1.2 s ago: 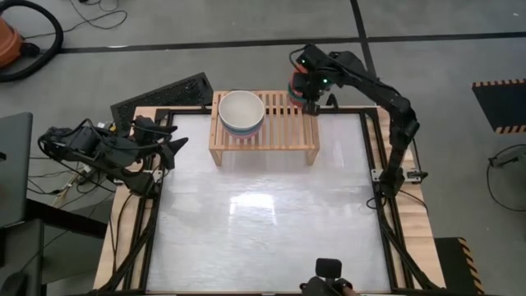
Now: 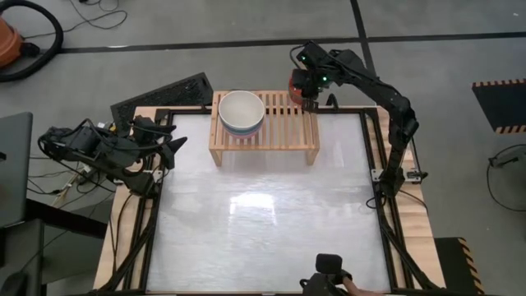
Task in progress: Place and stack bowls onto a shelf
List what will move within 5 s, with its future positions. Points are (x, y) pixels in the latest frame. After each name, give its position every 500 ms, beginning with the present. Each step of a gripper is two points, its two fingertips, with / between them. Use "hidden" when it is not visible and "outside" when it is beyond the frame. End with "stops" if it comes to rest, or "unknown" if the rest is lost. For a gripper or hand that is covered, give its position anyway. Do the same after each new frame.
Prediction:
robot's left gripper: (177, 127)/(187, 138) (175, 118)/(180, 130) (152, 103)/(154, 114) (155, 125)/(150, 138) (157, 140)/(150, 154) (150, 153)/(138, 167) (172, 157)/(166, 171) (192, 172)/(187, 185) (203, 186)/(196, 199) stops
robot's right gripper: (301, 95)/(302, 90) (301, 72)/(303, 68) (352, 96)/(352, 91) (347, 130)/(345, 126) (369, 146)/(367, 142) (353, 159)/(351, 156) (346, 172)/(344, 168) (343, 181)/(342, 177) (338, 188)/(337, 184) (350, 181)/(349, 174) (341, 188)/(338, 179)

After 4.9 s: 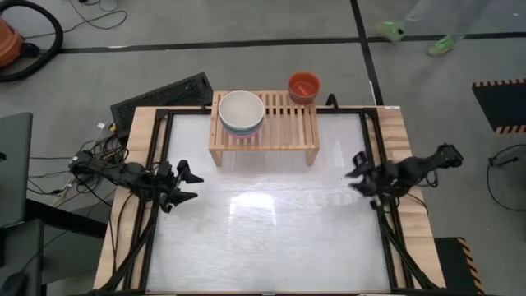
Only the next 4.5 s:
robot's left gripper: (203, 183)/(198, 196) (205, 180)/(201, 193) (204, 175)/(201, 188) (203, 168)/(203, 181) (204, 175)/(202, 187) (204, 195)/(196, 207) stops
robot's right gripper: (349, 182)/(346, 173) (332, 180)/(332, 170) (331, 179)/(330, 170) stops

